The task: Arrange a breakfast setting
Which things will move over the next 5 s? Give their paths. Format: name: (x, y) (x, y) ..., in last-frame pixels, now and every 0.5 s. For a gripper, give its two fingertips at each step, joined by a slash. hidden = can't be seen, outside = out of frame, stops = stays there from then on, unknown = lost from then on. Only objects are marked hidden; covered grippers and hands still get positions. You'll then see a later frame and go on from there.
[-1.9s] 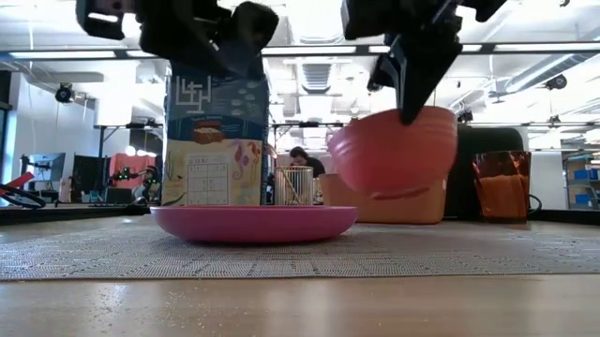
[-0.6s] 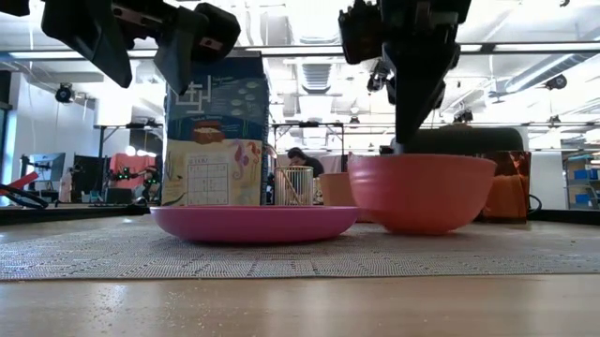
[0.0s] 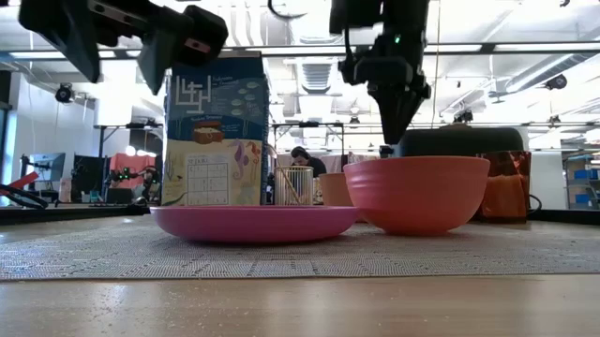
orange rectangular container: (382, 198) (382, 198) (382, 198) (382, 198) (384, 194) (382, 165) (388, 122) (445, 96) hidden hidden hidden
robot's left gripper: (154, 89)/(104, 77) (138, 75)/(91, 64) (128, 82)/(82, 72) (134, 87)/(90, 77) (136, 88)/(93, 78) (140, 90)/(99, 80) (157, 86)/(119, 75) (165, 80)/(129, 69) (176, 74)/(141, 61) (179, 69)/(143, 55) (186, 64)/(151, 51)
robot's right gripper: (389, 147)/(393, 147) (382, 163)/(387, 164) (385, 186)/(389, 185) (384, 192)/(386, 191) (389, 185)/(389, 185) (384, 152)/(384, 152) (394, 103)/(394, 103) (442, 57)/(442, 57) (557, 13)/(557, 13) outside outside

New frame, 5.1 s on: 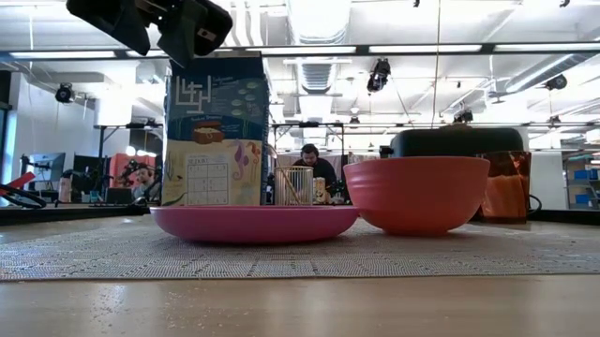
robot's left gripper: (187, 64)/(151, 52) (189, 66)/(154, 55) (190, 67)/(155, 56) (191, 67)/(156, 56) (190, 68)/(156, 57) (190, 100)/(163, 88) (162, 117)/(136, 96) (183, 88)/(158, 72) (199, 76)/(192, 71) (178, 89)/(186, 90) (164, 102)/(175, 101)
robot's right gripper: outside outside outside outside outside (551, 71)/(566, 75) (433, 110)/(440, 110) (427, 111)/(433, 110) (402, 108)/(407, 104) (393, 144)/(398, 138) (336, 148)/(339, 146)

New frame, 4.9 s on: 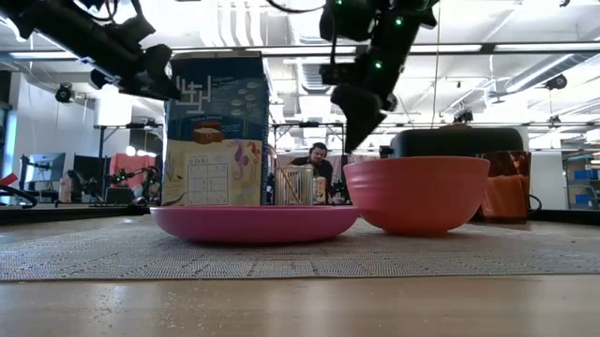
robot's left gripper: (169, 99)/(180, 97) (155, 110)/(167, 109) (155, 110)/(167, 110) (156, 113)/(169, 111) (156, 115)/(170, 110) (160, 116)/(173, 114) (128, 117)/(142, 120) (112, 119)/(121, 121) (132, 133)/(132, 133) (131, 142)/(131, 142) (140, 141)/(140, 141)
robot's right gripper: (345, 154)/(349, 152) (290, 119)/(292, 122) (286, 114)/(289, 117) (287, 116)/(290, 118) (289, 117)/(291, 120) (289, 117)/(292, 120) (289, 115)/(293, 118) (300, 119)/(305, 120) (293, 110)/(298, 111) (303, 114)/(308, 114) (297, 114)/(304, 117)

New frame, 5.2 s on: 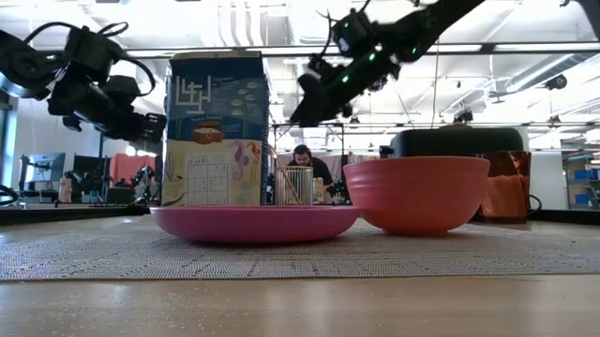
blue and cream cereal bag: (215, 137) (215, 137) (215, 137) (215, 137) (214, 136) (213, 135) (214, 135) (214, 135) (207, 135) (198, 136) (196, 136)
robot's left gripper: (142, 138)/(142, 138) (137, 138)/(137, 138) (140, 137)/(140, 137) (147, 132)/(147, 132) (154, 129)/(154, 129) (154, 127)/(154, 127) (153, 129)/(153, 129) stops
robot's right gripper: (289, 121)/(298, 123) (280, 141)/(291, 141) (277, 135)/(289, 137) (273, 127)/(284, 130) (273, 126)/(284, 129) (263, 126)/(274, 130) (271, 126)/(281, 131) (258, 112)/(267, 121) (235, 132)/(244, 142) (229, 130)/(238, 138) (227, 134)/(233, 139)

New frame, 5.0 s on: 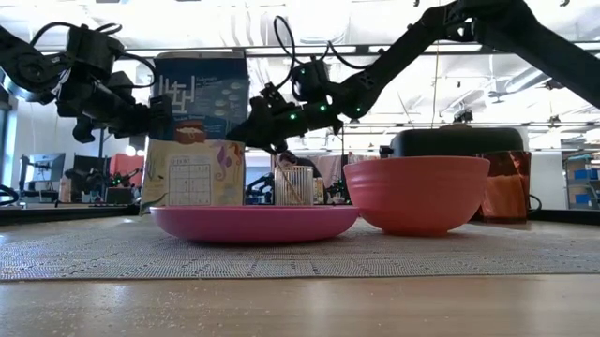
blue and cream cereal bag: (196, 136) (196, 136) (213, 119) (224, 103) (247, 85) (278, 67) (317, 47) (307, 23) (247, 99) (222, 104) (206, 109)
gold wire utensil holder: (293, 191) (293, 191) (305, 192) (311, 192) (315, 192) (321, 192) stops
gold spoon: (282, 172) (282, 172) (292, 172) (298, 172) (302, 172) stops
robot's left gripper: (152, 132)/(152, 132) (152, 132)/(152, 132) (155, 113)/(155, 113) (159, 96)/(159, 96) (159, 91)/(159, 91) (160, 97)/(160, 97) (160, 99)/(160, 99) (175, 113)/(175, 113) (188, 129)/(188, 129) (168, 157)/(168, 157) (171, 149)/(171, 149)
robot's right gripper: (227, 134)/(233, 139) (229, 136)/(229, 136) (246, 115)/(246, 115) (253, 87)/(253, 87) (280, 62)/(280, 62) (296, 7)/(296, 7) outside outside (263, 43)/(263, 43) (239, 35)/(239, 35) (219, 77)/(219, 77)

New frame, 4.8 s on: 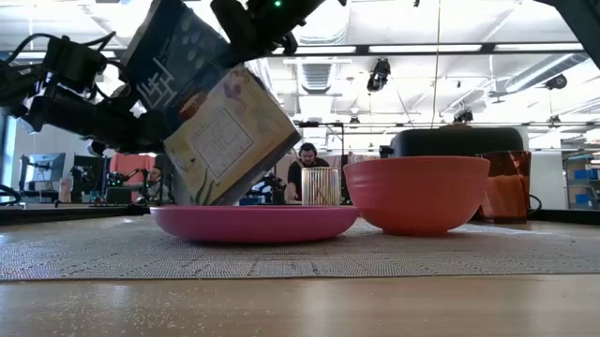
blue and cream cereal bag: (206, 107) (204, 112) (215, 116) (212, 120) (216, 118) (217, 118) (220, 118) (216, 118) (217, 119) stops
robot's left gripper: (170, 149)/(170, 149) (172, 148)/(172, 148) (179, 134)/(179, 134) (181, 128)/(181, 128) (181, 128)/(181, 128) (181, 129)/(181, 129) (163, 136)/(163, 136) (179, 141)/(179, 141) (198, 146)/(198, 146) stops
robot's right gripper: (225, 60)/(225, 60) (211, 85)/(211, 85) (234, 118)/(234, 118) (242, 132)/(243, 132) (242, 108)/(252, 112) (266, 130)/(280, 133) (267, 155)/(283, 154) (252, 170)/(269, 169) (247, 164)/(263, 163) (255, 155)/(273, 158) (243, 152)/(264, 159)

